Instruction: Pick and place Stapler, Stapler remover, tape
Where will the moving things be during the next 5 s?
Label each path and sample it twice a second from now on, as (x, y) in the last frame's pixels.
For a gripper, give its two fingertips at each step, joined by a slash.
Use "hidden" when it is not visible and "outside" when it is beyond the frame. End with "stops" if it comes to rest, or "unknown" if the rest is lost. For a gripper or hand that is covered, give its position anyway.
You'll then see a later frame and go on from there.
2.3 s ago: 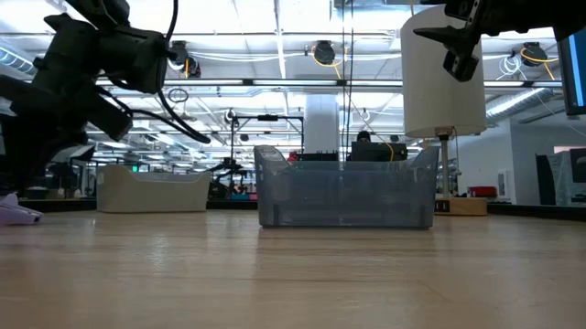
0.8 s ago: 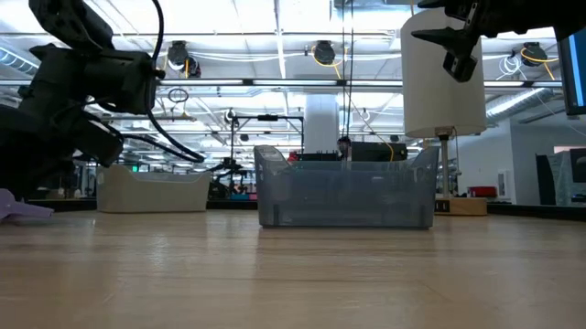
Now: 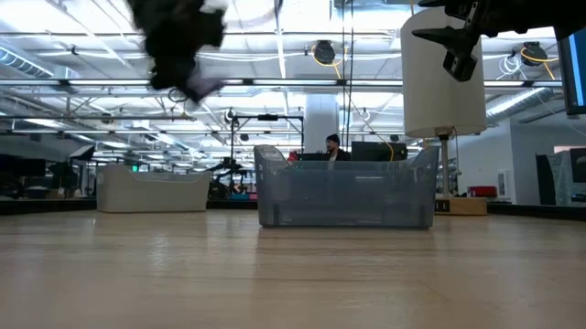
purple staple remover: (201, 88) (283, 100) (325, 126) (311, 158) (307, 178) (312, 198) (320, 205) (324, 209) stops
robot's left gripper: (191, 111)/(192, 108) (318, 76)/(320, 72) (304, 158)/(307, 157) (295, 175)/(297, 173) (301, 189)/(305, 188) (305, 198)/(311, 196) (278, 118)/(291, 101) (93, 60)/(99, 40) outside outside outside

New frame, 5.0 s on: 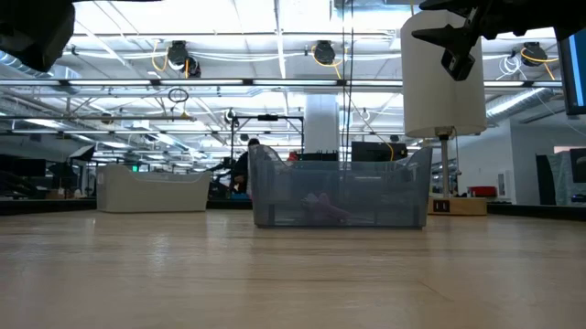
pale blue-green stapler: hidden hidden hidden (3, 190) (194, 80) (314, 106) (360, 133) (368, 163) (364, 193) (366, 202) (368, 208)
robot's left gripper: outside outside outside (10, 196)/(10, 195) (229, 81)/(233, 76) (331, 103)/(334, 99) (377, 130)/(381, 126) (383, 160)/(387, 157) (376, 182)/(380, 181) (371, 184)/(383, 180) (350, 155)/(366, 142)

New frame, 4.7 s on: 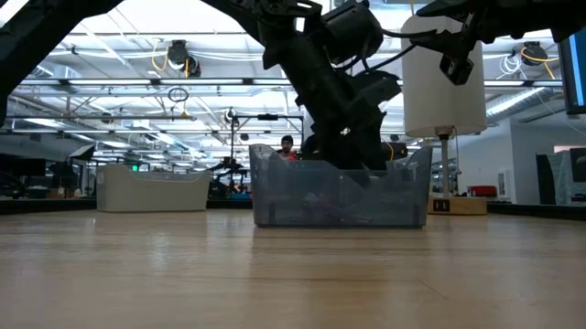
robot's left gripper: (369, 181)/(385, 175) (309, 134)/(323, 121) (253, 82)/(261, 72) (220, 92)/(228, 80) (178, 89)/(182, 70) (149, 98)/(150, 80) (138, 117)/(140, 100) (141, 121)/(143, 105) (142, 100)/(141, 84) (141, 102)/(136, 84) (138, 100)/(129, 86)
robot's right gripper: (417, 16)/(411, 41) (417, 14)/(411, 39) (417, 16)/(411, 41) (417, 16)/(411, 41) (416, 16)/(410, 41) (423, 7)/(415, 30) (436, 27)/(429, 47) (450, 62)/(440, 82) (464, 58)/(452, 78) (460, 76)/(450, 93) (462, 89)/(451, 100)

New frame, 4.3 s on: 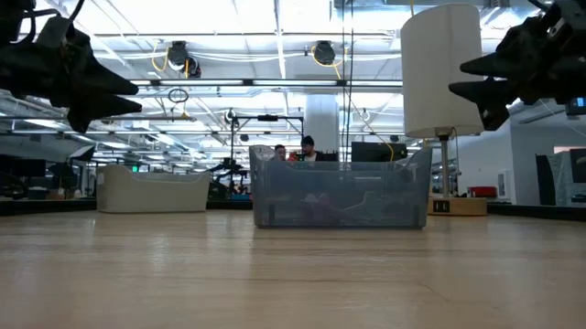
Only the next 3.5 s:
robot's left gripper: (142, 104)/(141, 89) (139, 96)/(130, 81) stops
robot's right gripper: (460, 70)/(450, 89) (461, 82)/(450, 96) (462, 90)/(451, 101) stops

